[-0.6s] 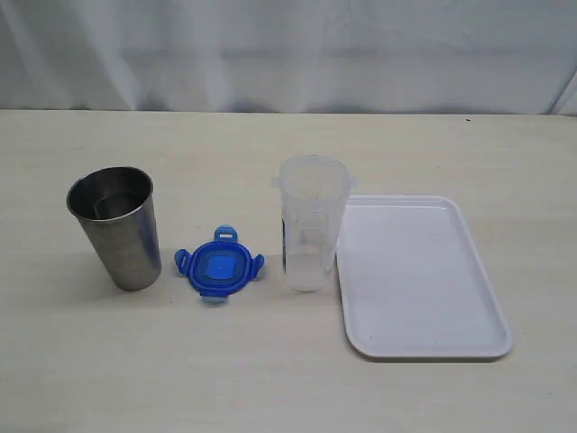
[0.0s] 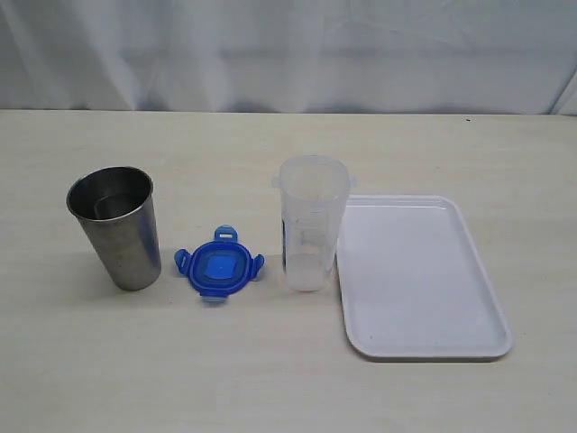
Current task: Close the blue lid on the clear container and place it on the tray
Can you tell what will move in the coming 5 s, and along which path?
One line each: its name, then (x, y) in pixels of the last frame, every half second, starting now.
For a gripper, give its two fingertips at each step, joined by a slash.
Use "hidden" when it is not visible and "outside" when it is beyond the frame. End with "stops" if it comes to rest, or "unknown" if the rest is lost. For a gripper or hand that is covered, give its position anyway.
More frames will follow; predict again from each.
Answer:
robot's left gripper: outside outside outside outside/(5, 127) outside/(50, 178) (18, 194)/(102, 225) (51, 221)/(126, 253) (89, 214)/(155, 248) (98, 200)/(162, 233) (103, 185)/(167, 219) (102, 185)/(166, 218)

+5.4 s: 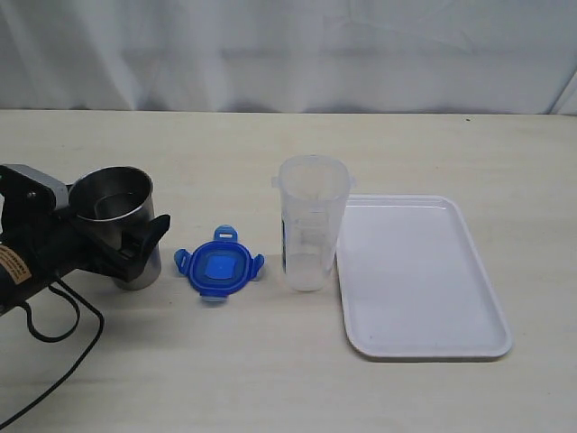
stainless steel cup: (116, 226) (116, 226) (117, 226) (122, 225) (125, 226) (125, 219) (137, 179) (173, 126) (240, 98) (268, 104) (276, 112)
robot's left gripper: (103, 185)/(167, 219) (104, 182)/(168, 216) (105, 182)/(168, 216) (121, 189)/(169, 219) (123, 190)/(171, 220) (121, 186)/(169, 215) (132, 148)/(179, 177) (162, 86)/(206, 116) (246, 47)/(289, 89) (277, 62)/(317, 108) (280, 72)/(315, 127)

